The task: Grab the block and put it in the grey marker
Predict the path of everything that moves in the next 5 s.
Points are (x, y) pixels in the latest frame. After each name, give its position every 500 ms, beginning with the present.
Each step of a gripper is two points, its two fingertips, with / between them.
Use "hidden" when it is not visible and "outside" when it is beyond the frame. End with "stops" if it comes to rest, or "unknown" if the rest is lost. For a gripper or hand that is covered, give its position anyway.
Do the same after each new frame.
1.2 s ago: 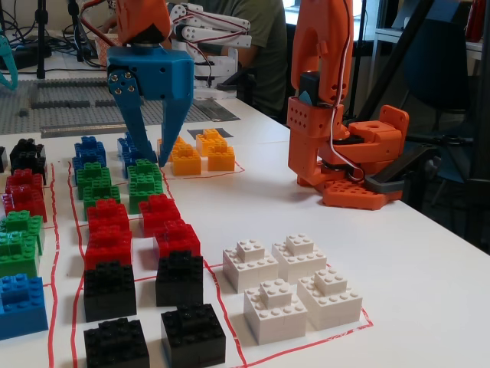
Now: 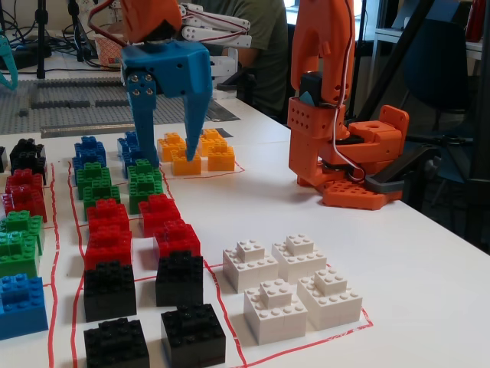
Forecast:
red lego block: (160, 215) (160, 215) (160, 215) (160, 215) (160, 215) (160, 215) (160, 215) (164, 213) (176, 201) (183, 147) (193, 100)
gripper: (189, 166)/(168, 169) (200, 173)/(159, 181) (193, 177)/(151, 183) (195, 194)/(155, 202) (191, 201)/(152, 209) (188, 207)/(150, 215) (187, 217)/(152, 225) (187, 219)/(161, 225) (190, 218)/(166, 224) (201, 155)/(176, 160) (207, 114)/(188, 118)

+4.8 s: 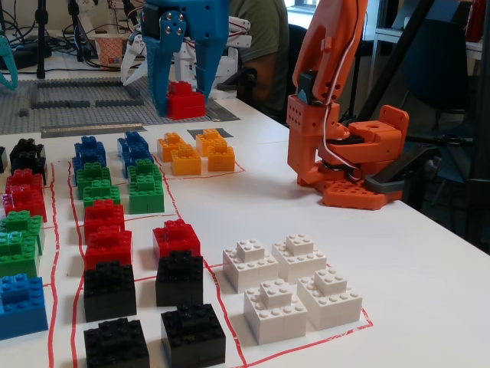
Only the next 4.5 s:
red lego block: (185, 100) (205, 99) (206, 106) (207, 119) (209, 123) stops
gripper: (195, 117)/(172, 119) (220, 104)/(202, 106) (216, 113)/(200, 114) (219, 128)/(205, 128) (220, 130)/(206, 130) (227, 127)/(192, 129) (233, 108)/(198, 110) (201, 116)/(198, 117) (169, 139)/(168, 139) (172, 158)/(172, 158)

